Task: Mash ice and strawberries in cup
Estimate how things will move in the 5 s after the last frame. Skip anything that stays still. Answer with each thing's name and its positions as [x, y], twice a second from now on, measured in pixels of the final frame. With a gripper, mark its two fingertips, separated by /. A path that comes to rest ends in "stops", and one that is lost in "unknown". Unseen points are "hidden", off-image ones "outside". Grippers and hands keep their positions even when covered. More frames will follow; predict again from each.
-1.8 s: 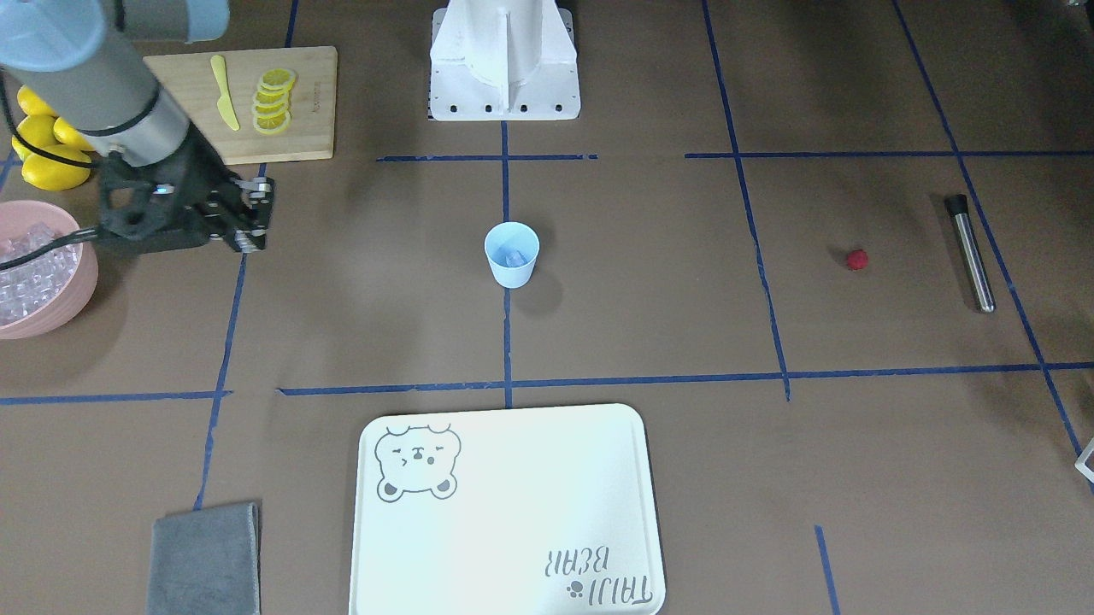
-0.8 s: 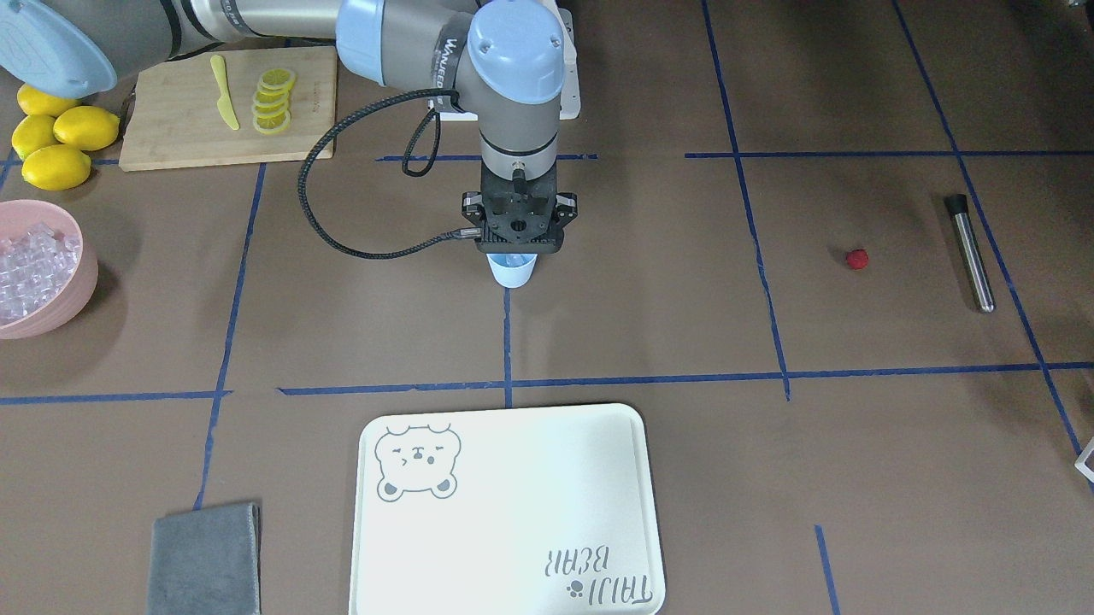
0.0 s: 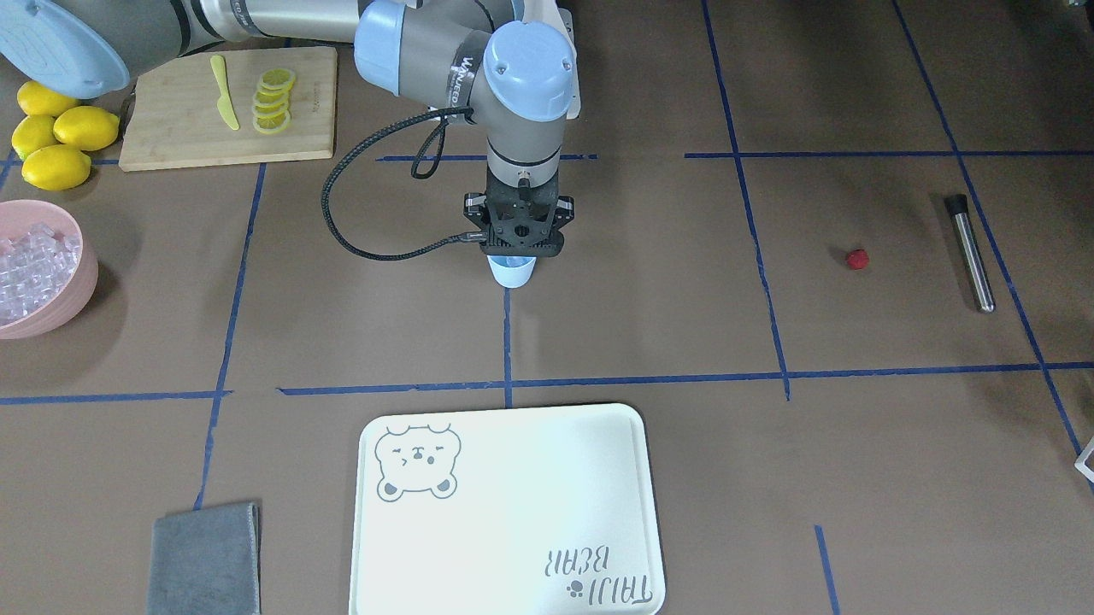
robot's left gripper: outside outside outside outside outside outside/[1052, 246] [986, 247]/[930, 247] [905, 244]/[851, 247] [888, 252]/[836, 257] [883, 262]/[833, 266] [877, 268]/[833, 272]
robot's right gripper: [516, 249]/[501, 248] [514, 248]/[499, 247] [525, 244]/[493, 243] [543, 239]/[480, 237] [534, 232]/[466, 232] [378, 242]/[300, 248] [152, 277]/[65, 289] [18, 297]/outside outside stops

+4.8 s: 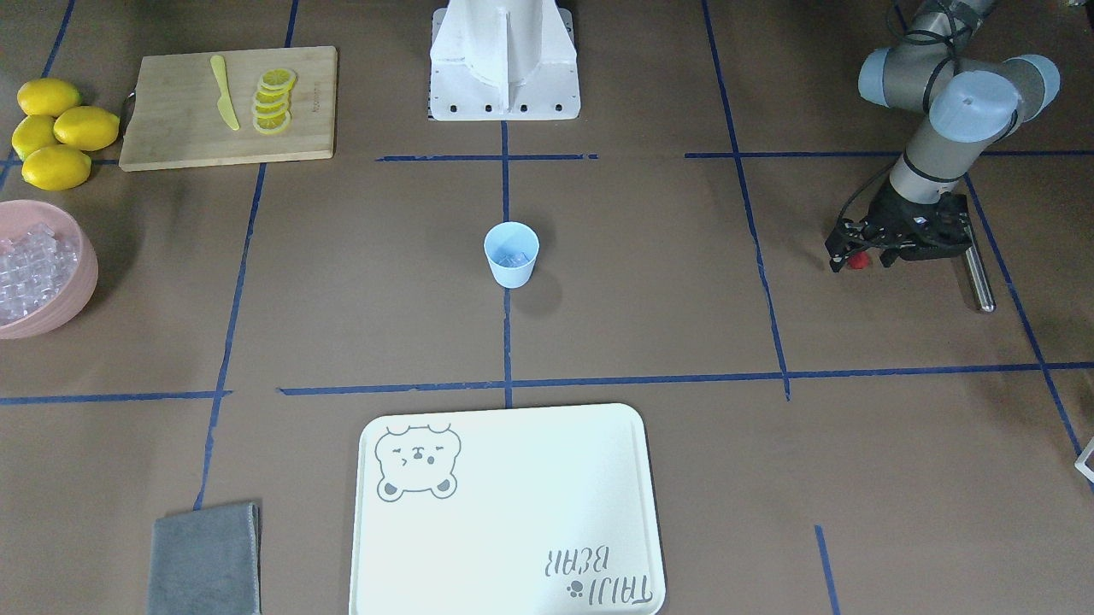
red strawberry: [856, 258] [856, 258] [858, 256] [864, 251] [864, 246] [771, 244] [679, 242] [600, 240] [533, 239] [518, 236] [518, 244]
robot's left gripper: [879, 266]/[832, 271] [875, 267]/[834, 271] [873, 266]/[836, 269] [863, 267]/[845, 268] [876, 255]/[859, 256] [836, 273]/[817, 275] [712, 262]/[692, 267] [575, 249]/[555, 253] [530, 247]/[509, 251] [523, 243]/[503, 247] [526, 241]/[498, 246]

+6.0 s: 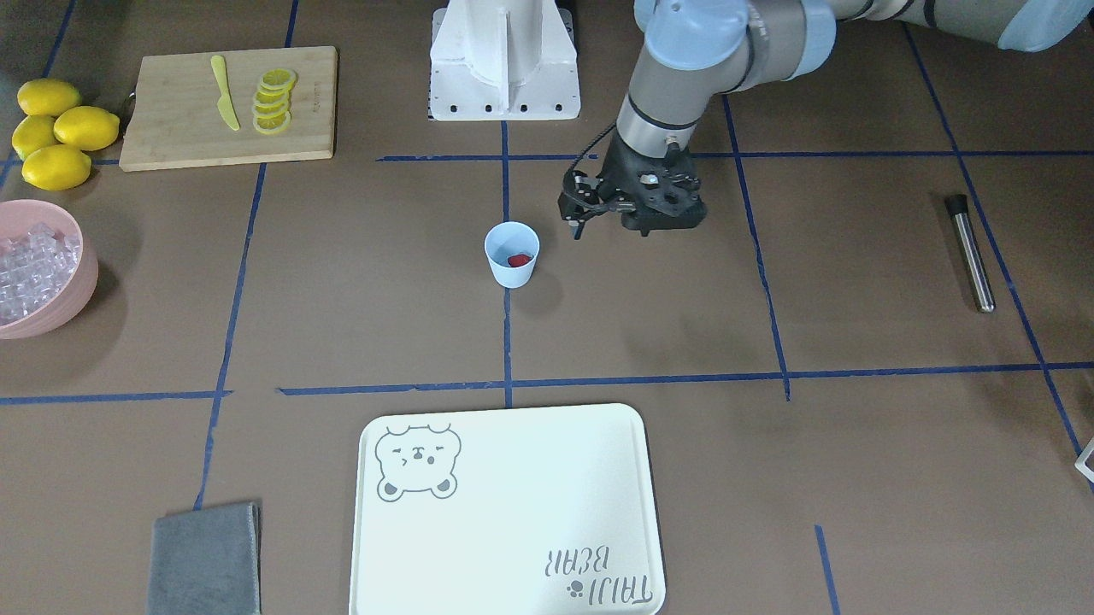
robot's left gripper: [634, 236]/[571, 238] [822, 259]/[756, 255] [1009, 252]/[943, 244] [1038, 275]/[978, 268] [1040, 285]/[985, 282] [1031, 287]/[979, 287] [1007, 283]/[956, 281] [1003, 281]/[952, 279] [994, 280]/[944, 277] [986, 280]/[951, 277] [980, 276]/[964, 273]

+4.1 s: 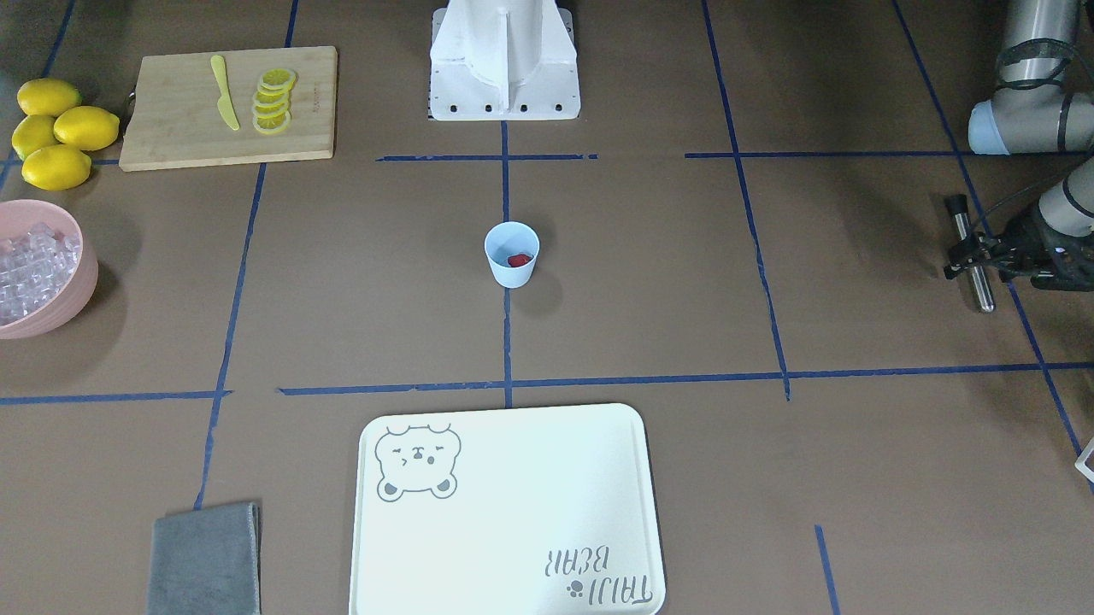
steel muddler with black tip: [971, 253] [978, 249] [984, 246] [973, 253] [940, 271] [828, 258] [693, 236] [622, 205] [606, 166] [586, 169] [565, 180]
robot's left gripper: [993, 280]/[944, 277] [985, 280]/[953, 277] [982, 275]/[965, 272] [993, 272]/[974, 268] [966, 287]/[943, 280] [808, 299]/[785, 289] [663, 270]/[641, 260] [622, 224]/[599, 211] [619, 179]/[595, 169] [591, 152]/[567, 143] [569, 181]/[547, 168]

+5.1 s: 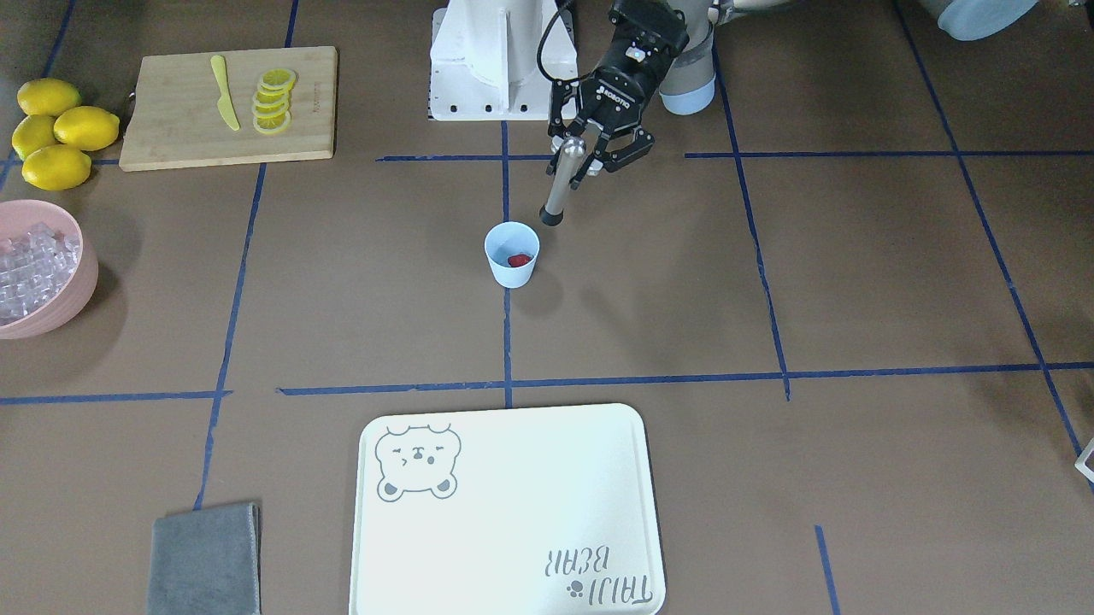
steel muddler with black tip: [562, 181] [544, 207] [535, 213] [527, 216] [520, 220] [516, 222] [515, 226] [517, 232] stops
robot's left gripper: [569, 189]/[547, 176] [551, 216]/[530, 203] [536, 225]/[515, 212] [532, 234]/[512, 221] [526, 229]/[505, 216] [519, 227]/[499, 214] [519, 231]/[500, 219] [521, 237]/[502, 225] stops

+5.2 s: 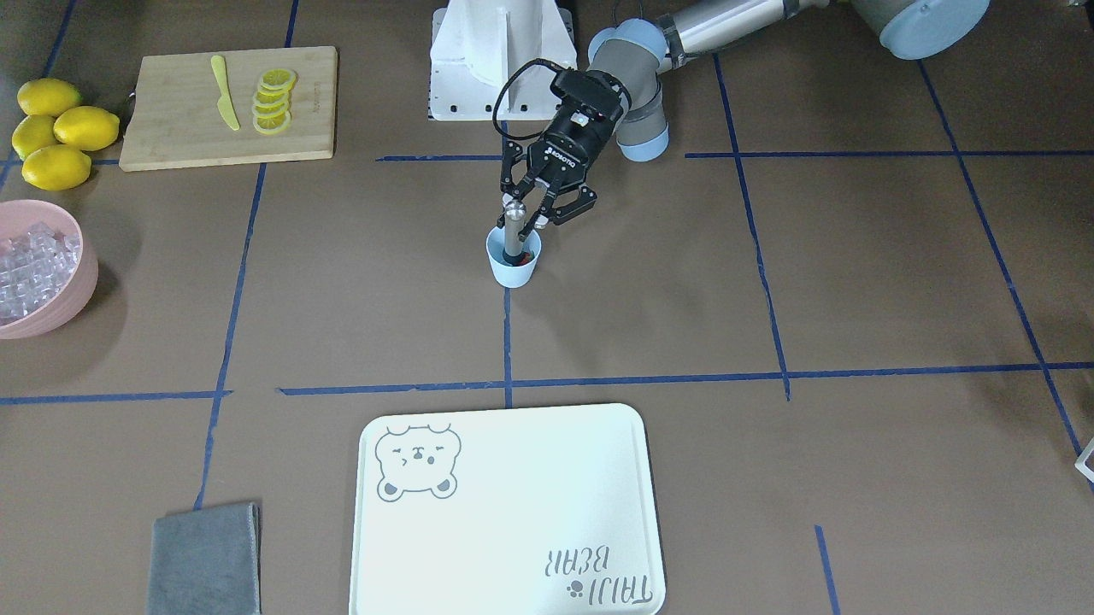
steel muddler with black tip: [513, 237] [511, 208] [509, 178] [525, 167] [618, 234] [708, 284] [785, 268] [861, 253] [931, 239] [956, 236] [968, 241]
robot's left gripper: [515, 243]/[495, 231] [511, 227]/[491, 214] [507, 186]/[485, 170] [527, 173]/[503, 154] [630, 277]/[609, 261] [727, 322]/[710, 312] [844, 304]/[829, 301] [907, 282]/[892, 282] [941, 268]/[925, 267] [964, 262]/[947, 260] [993, 262]/[977, 261]

